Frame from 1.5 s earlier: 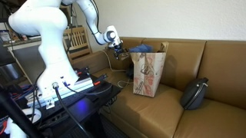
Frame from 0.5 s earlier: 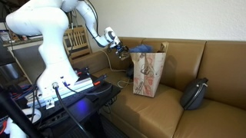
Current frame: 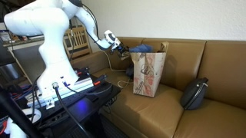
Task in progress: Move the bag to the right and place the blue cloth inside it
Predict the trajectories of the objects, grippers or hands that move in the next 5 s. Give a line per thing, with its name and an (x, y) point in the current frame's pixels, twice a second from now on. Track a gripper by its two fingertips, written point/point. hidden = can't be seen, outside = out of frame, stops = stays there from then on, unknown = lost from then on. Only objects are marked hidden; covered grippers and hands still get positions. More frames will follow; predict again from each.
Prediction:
blue cloth: (139, 56) (139, 56) (139, 56) (139, 56) (138, 56) (139, 54) (139, 52) (141, 46) (144, 41) (146, 38) (145, 45)
gripper: (125, 59)/(130, 53) (130, 60)/(134, 54) (132, 62)/(136, 57) (136, 64)/(139, 60) (136, 63)/(137, 62) (137, 56)/(137, 56) (138, 45)/(139, 44) (140, 30)/(141, 30) (144, 19)/(144, 18) (153, 13)/(153, 13) (147, 34)/(147, 34)

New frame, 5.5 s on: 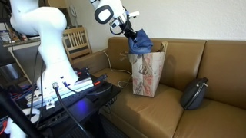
blue cloth: (141, 45) (140, 45) (140, 43) (140, 48) (142, 51) (145, 54) (145, 60) stops
gripper: (135, 42)/(136, 42) (133, 36)/(133, 36) (133, 32)/(133, 33) (133, 41)/(133, 42) (134, 53)/(135, 53) (143, 57)/(143, 57) (140, 72)/(140, 73) (140, 60)/(142, 62) (137, 44)/(140, 44) (132, 35)/(136, 35) (136, 42)/(141, 41)

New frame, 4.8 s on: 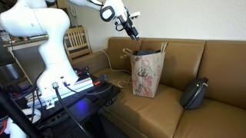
blue cloth: (145, 59) (145, 59) (145, 59) (145, 59) (145, 59) (145, 58) (144, 55) (143, 52) (141, 50) (141, 54) (145, 58)
gripper: (134, 39)/(138, 39) (138, 44)/(144, 42) (136, 47)/(142, 45) (136, 51)/(144, 48) (138, 54)/(146, 51) (142, 54)/(148, 52) (149, 52)/(150, 51) (150, 43)/(150, 43) (139, 42)/(140, 42) (139, 49)/(139, 49) (145, 52)/(145, 52)

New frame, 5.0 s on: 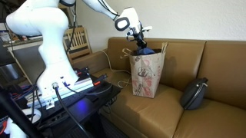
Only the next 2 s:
gripper: (145, 52)/(145, 52) (145, 61)/(145, 61) (144, 68)/(145, 69) (144, 55)/(149, 56) (137, 41)/(143, 41)

